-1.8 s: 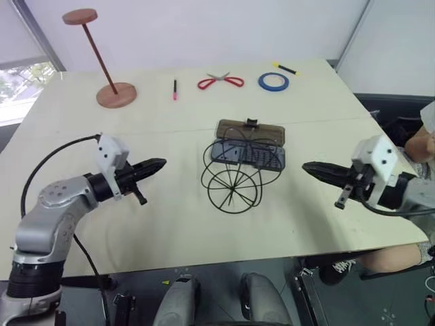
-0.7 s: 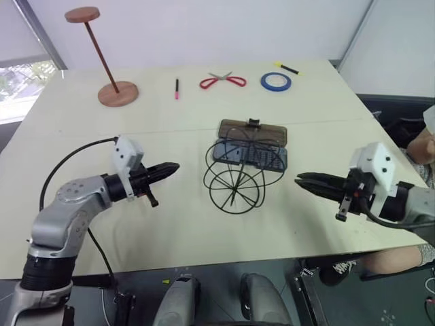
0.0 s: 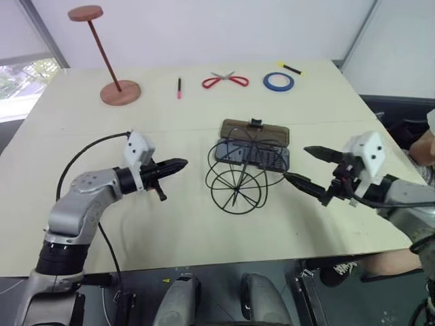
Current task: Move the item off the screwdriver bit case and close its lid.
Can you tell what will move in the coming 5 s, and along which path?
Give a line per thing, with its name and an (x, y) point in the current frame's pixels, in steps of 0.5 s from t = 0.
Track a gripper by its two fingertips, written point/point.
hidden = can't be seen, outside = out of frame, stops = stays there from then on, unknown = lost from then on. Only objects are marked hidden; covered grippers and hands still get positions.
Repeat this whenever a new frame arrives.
black wire hat stand: (245, 172) (244, 168) (243, 164) (289, 101) (350, 91) (381, 119) (384, 131) stops
left gripper: (188, 161)/(188, 163) (188, 161)/(187, 163) (188, 160)/(187, 162) (191, 159)/(191, 161) (193, 161)/(192, 163) (195, 165)/(194, 167) (197, 164)/(197, 167) (201, 166)/(200, 168) (198, 167)/(197, 170) (194, 169)/(193, 171) (192, 169)/(192, 171)
right gripper: (304, 148)/(283, 175) (287, 162)/(277, 175) (274, 175)/(273, 177) (329, 81)/(328, 84) (381, 73)/(379, 76) (400, 125)/(398, 127) (405, 148)/(383, 153) (359, 160)/(344, 163) (305, 139)/(303, 140) (284, 122)/(282, 124) (280, 132)/(278, 134)

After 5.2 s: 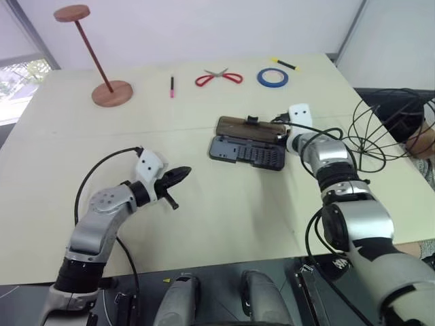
screwdriver bit case with translucent lid: (247, 143) (248, 159) (237, 178) (237, 178) (237, 179) (237, 179) (239, 182) (238, 183) (235, 184) stops
left gripper: (192, 168)/(191, 170) (190, 167)/(190, 169) (192, 167)/(191, 169) (195, 167)/(194, 169) (197, 167)/(196, 169) (196, 167)/(196, 169) (196, 168)/(195, 170) (197, 170)/(196, 172) (199, 170)/(198, 172) (201, 168)/(201, 170) (212, 156)/(212, 158)
right gripper: (279, 137)/(277, 139) (270, 143)/(268, 145) (260, 155)/(258, 157) (258, 141)/(256, 144) (255, 137)/(253, 139) (252, 152)/(250, 154) (256, 160)/(255, 162) (259, 163)/(257, 165) (259, 168)/(258, 170) (258, 167)/(256, 169) (258, 147)/(256, 149)

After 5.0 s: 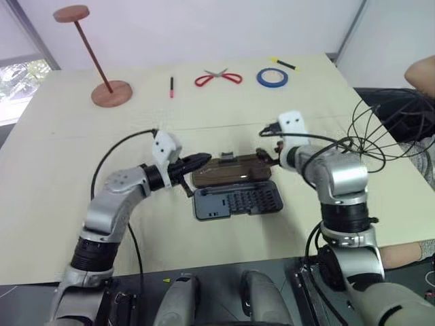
black wire hat stand: (385, 130) (385, 130) (385, 130) (385, 130) (383, 129) (379, 128) (376, 126) (377, 127) stops
screwdriver bit case with translucent lid: (236, 186) (235, 186) (235, 186) (235, 186) (234, 186) (230, 182) (221, 176) (220, 177) (214, 180) stops
left gripper: (211, 156)/(211, 158) (219, 175)/(218, 177) (213, 205)/(212, 207) (209, 211)/(208, 213) (208, 211)/(207, 213) (207, 210)/(206, 212) (207, 212)/(207, 214) (211, 183)/(211, 185) (181, 125)/(181, 127) (174, 124)/(173, 126) (182, 138)/(181, 140)
right gripper: (258, 149)/(256, 151) (257, 133)/(255, 134) (253, 136)/(252, 137) (245, 153)/(244, 155) (248, 162)/(247, 164) (251, 152)/(251, 154) (250, 151)/(249, 153) (245, 144)/(245, 146) (240, 144)/(240, 146) (243, 140)/(242, 149) (251, 133)/(247, 153)

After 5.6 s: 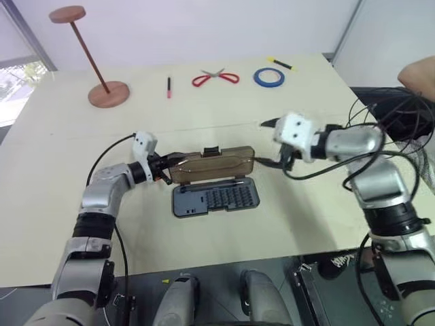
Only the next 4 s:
screwdriver bit case with translucent lid: (214, 182) (217, 193) (219, 196) (218, 196) (218, 196) (215, 197) (211, 197) stops
left gripper: (191, 154)/(190, 157) (178, 169)/(177, 171) (189, 163)/(188, 165) (208, 169)/(208, 171) (216, 170)/(215, 172) (217, 173)/(216, 175) (213, 175)/(213, 177) (215, 176)/(214, 178) (204, 170)/(203, 173)
right gripper: (260, 124)/(254, 158) (272, 136)/(259, 165) (253, 172)/(245, 189) (227, 213)/(226, 216) (219, 217)/(219, 220) (214, 215)/(214, 218) (211, 212)/(211, 215) (213, 208)/(213, 210) (235, 198)/(235, 201)

